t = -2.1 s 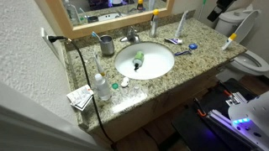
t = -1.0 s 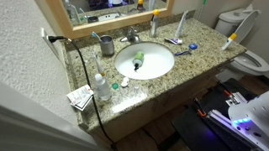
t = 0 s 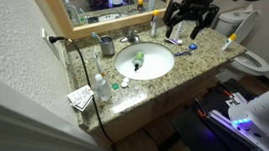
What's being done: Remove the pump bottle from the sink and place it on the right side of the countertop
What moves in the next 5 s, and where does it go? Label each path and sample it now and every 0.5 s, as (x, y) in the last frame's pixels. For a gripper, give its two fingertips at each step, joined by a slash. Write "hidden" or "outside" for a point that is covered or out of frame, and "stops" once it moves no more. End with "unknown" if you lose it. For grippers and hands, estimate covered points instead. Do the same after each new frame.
gripper: (191, 36)/(168, 35) (187, 37)/(165, 37) (171, 51)/(153, 51) (170, 47)/(152, 47) (165, 51)/(149, 51) (165, 52)/(148, 52) (164, 55)/(148, 54) (164, 55)/(148, 54) (165, 58)/(149, 57) (163, 63)/(148, 62) (153, 60)/(139, 59)

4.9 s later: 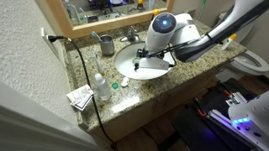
green pump bottle: (138, 60) (138, 60) (138, 60) (138, 60) hidden hidden hidden hidden hidden (145, 52) (149, 50)
gripper: (155, 60)/(141, 59) (150, 60)/(137, 59) (149, 65)/(137, 63) (146, 66)/(134, 64) (144, 68)/(133, 66) (144, 66)/(133, 64) (141, 66)/(135, 65) (139, 66)/(136, 65) (140, 62)/(137, 61) (145, 59)/(141, 57) (151, 53)/(147, 51)

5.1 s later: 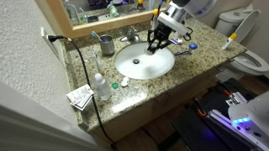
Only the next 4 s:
green pump bottle: (150, 49) (151, 41) (159, 27) (165, 25) (166, 29) (165, 31) (163, 31) stops
gripper: (153, 53)/(148, 50) (154, 37)/(151, 33) (163, 22)/(160, 19) (167, 21)/(166, 17) (168, 24)/(167, 20) (166, 25)/(166, 23) (165, 24)/(164, 21) (163, 25)/(163, 22) (164, 23)/(164, 16)

